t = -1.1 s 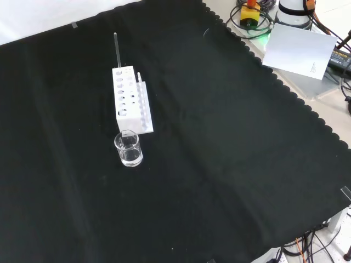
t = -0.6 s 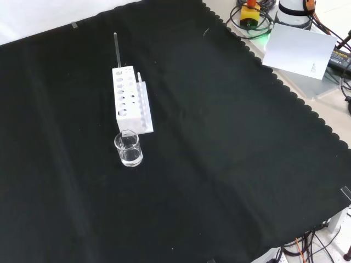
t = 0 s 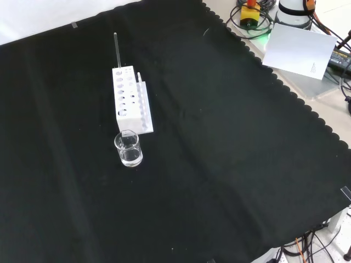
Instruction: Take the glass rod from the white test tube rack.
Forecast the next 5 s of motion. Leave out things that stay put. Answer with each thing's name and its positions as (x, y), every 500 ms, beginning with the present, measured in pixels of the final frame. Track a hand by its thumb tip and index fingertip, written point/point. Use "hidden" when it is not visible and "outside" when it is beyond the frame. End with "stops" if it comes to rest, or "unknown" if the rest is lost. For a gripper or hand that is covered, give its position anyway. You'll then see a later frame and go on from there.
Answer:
white and black robot hand: outside outside outside outside outside (122, 8)/(93, 4) (122, 13)/(95, 9) (123, 22)/(96, 18) (123, 34)/(99, 31) (123, 39)/(104, 37) (121, 41)/(110, 40)

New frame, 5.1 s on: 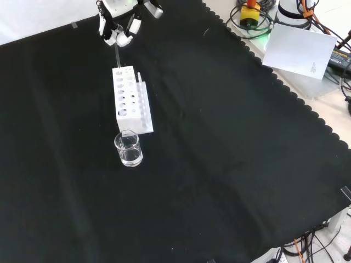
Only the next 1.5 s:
thin glass rod: (118, 60) (117, 53) (118, 46) (120, 38)
white and black robot hand: (121, 42)/(111, 41) (120, 34)/(110, 32) (122, 25)/(112, 23) (126, 16)/(115, 14)

